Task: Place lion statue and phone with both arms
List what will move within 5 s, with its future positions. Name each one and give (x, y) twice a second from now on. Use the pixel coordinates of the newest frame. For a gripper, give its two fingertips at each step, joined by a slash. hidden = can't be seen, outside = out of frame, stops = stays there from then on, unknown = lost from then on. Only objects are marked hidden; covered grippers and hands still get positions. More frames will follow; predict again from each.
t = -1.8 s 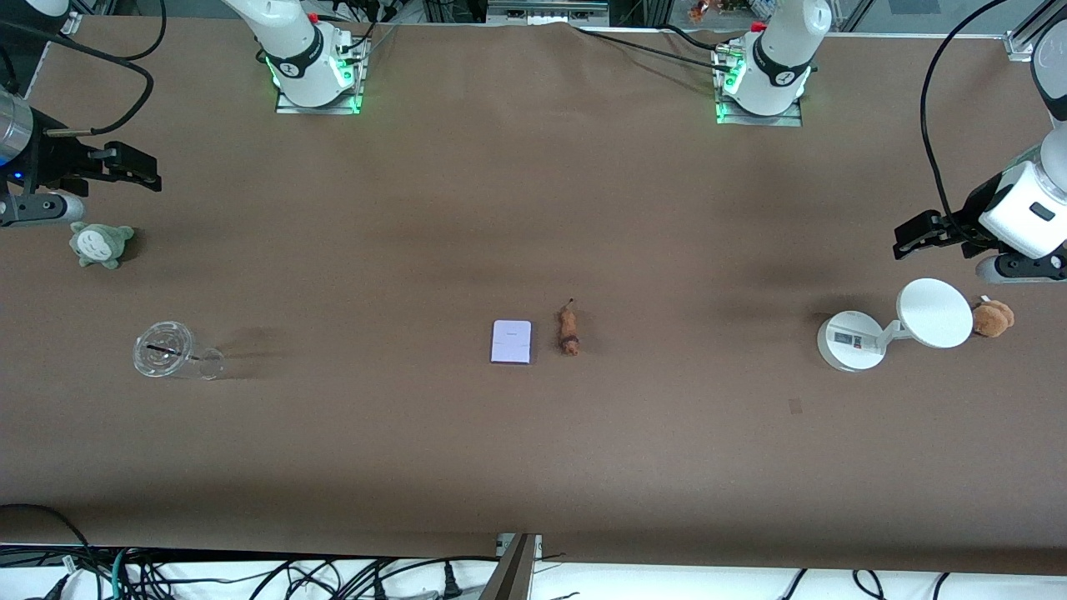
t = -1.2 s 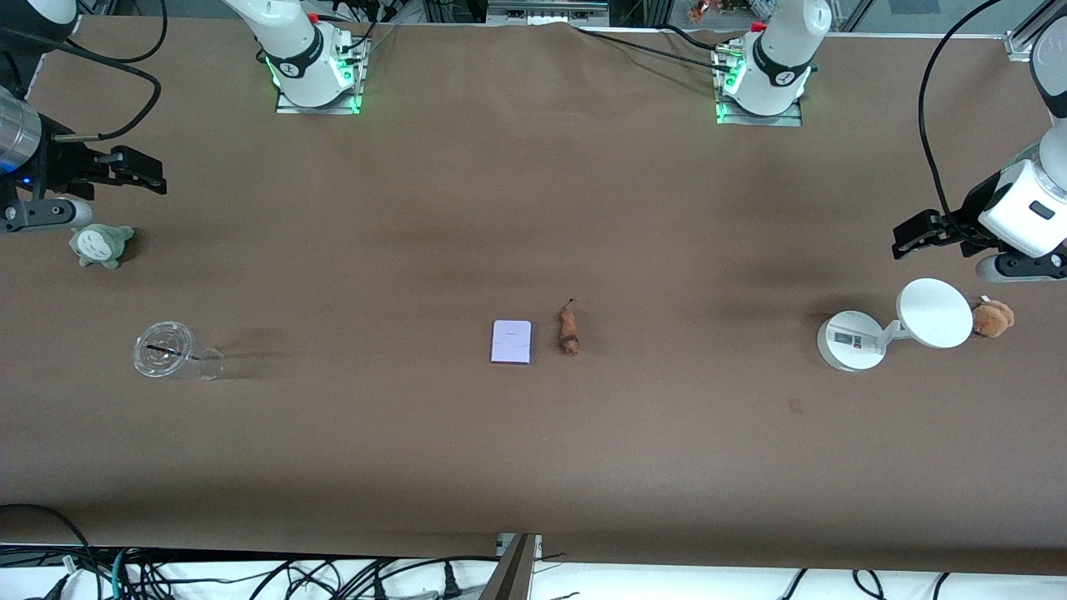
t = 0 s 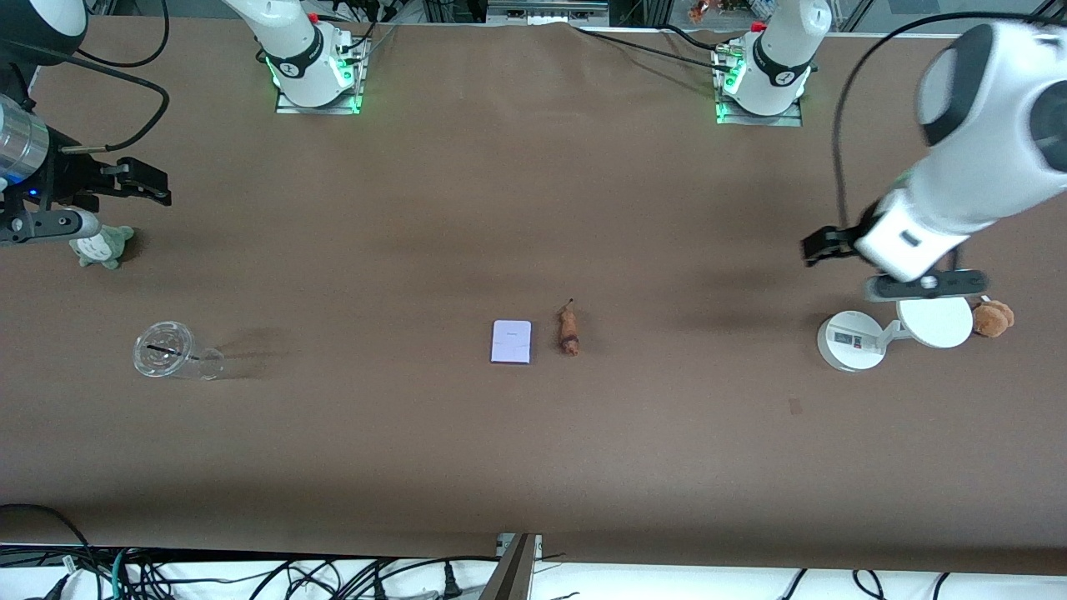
small brown lion statue: (568, 328) (568, 328) (568, 328) hidden hidden hidden hidden hidden (764, 362) (781, 361) (795, 360)
robot's left gripper: (807, 260)/(867, 257) (649, 291)/(702, 282) (574, 334)/(621, 324) (541, 326)/(587, 318) (539, 332)/(583, 325) (542, 338)/(582, 331) (558, 340)/(575, 339) (615, 365)/(633, 364) (735, 376)/(754, 376) (791, 364)/(809, 365) (782, 365)/(799, 366)
robot's right gripper: (100, 205)/(166, 200) (108, 210)/(174, 203) (109, 210)/(174, 203) (109, 210)/(174, 203) (109, 210)/(174, 203) (109, 210)/(174, 203) (109, 210)/(175, 203) (109, 210)/(175, 204) (147, 212)/(212, 207) (263, 250)/(323, 251) (380, 303)/(431, 310)

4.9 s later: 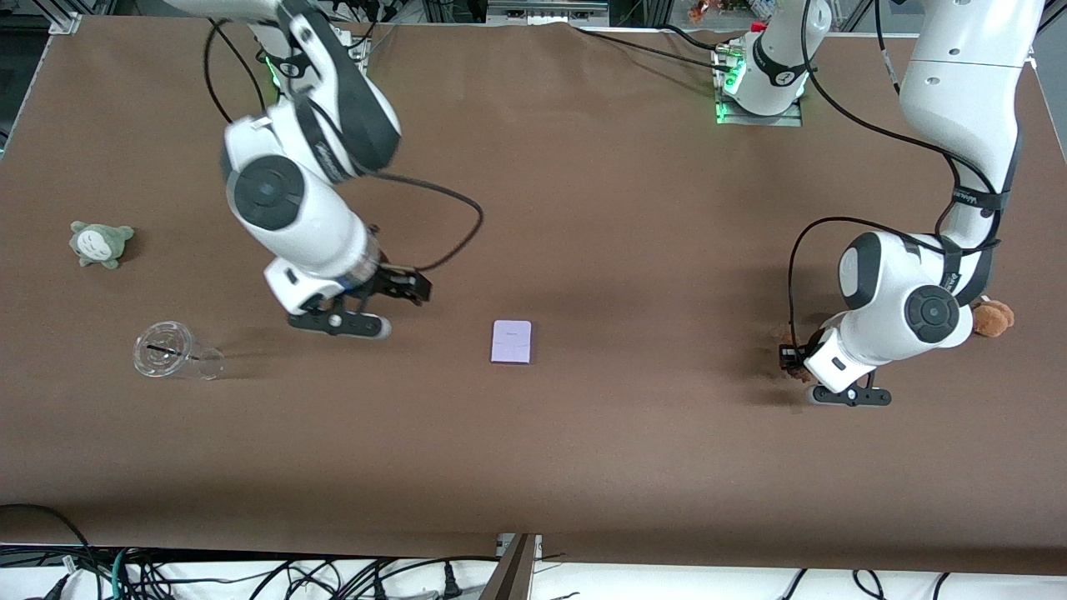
lavender folded phone: (512, 342) (512, 342) (512, 342) (512, 342) (512, 342) (512, 342) (491, 340) (393, 320) (262, 311) (247, 344) (256, 369)
robot's left gripper: (784, 364)/(801, 365) (780, 367)/(797, 369) (772, 369)/(790, 370) (765, 368)/(801, 371) (787, 368)/(838, 372) (832, 277)/(896, 282) (884, 198)/(954, 199) (907, 180)/(978, 179) stops
robot's right gripper: (359, 292)/(413, 299) (429, 324)/(477, 333) (465, 336)/(510, 345) (483, 338)/(526, 346) (487, 343)/(530, 344) (493, 343)/(530, 343) (477, 343)/(516, 345) (369, 317)/(418, 316) (216, 308)/(267, 303) (226, 348)/(270, 345) (230, 376)/(270, 374)

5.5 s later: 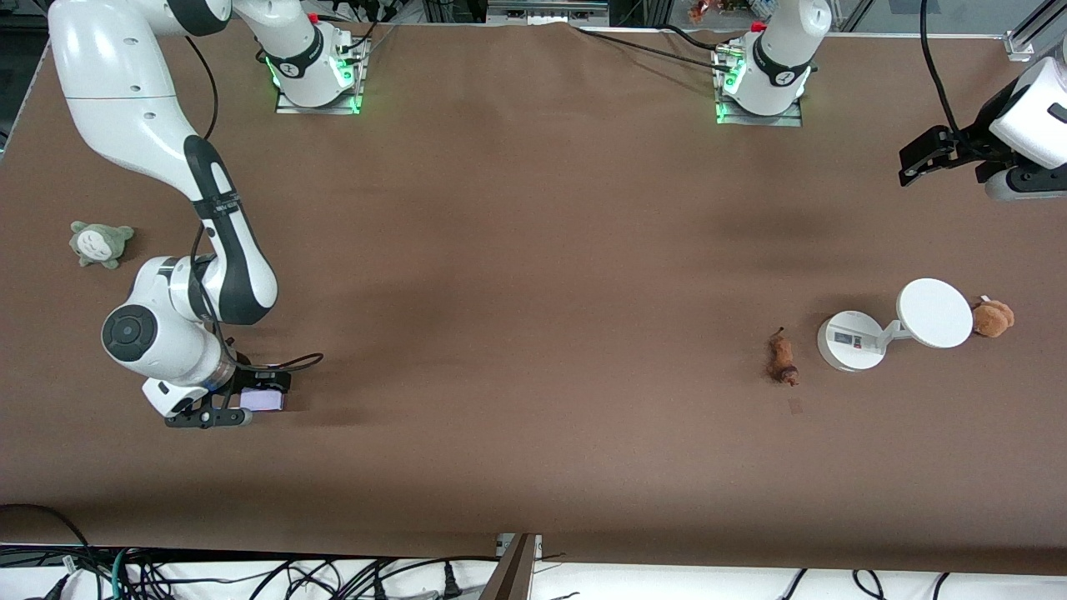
robot's left gripper: (904, 179)/(974, 175) (900, 189)/(970, 186) (908, 197)/(979, 193) (924, 206)/(994, 201) (909, 206)/(977, 200) stops
robot's right gripper: (243, 389)/(282, 388) (253, 394)/(290, 393) (245, 397)/(290, 396) (212, 372)/(264, 370) (165, 273)/(227, 273) (133, 195)/(198, 196) (142, 190)/(207, 191) (108, 176)/(171, 176) (79, 191)/(146, 191) stops

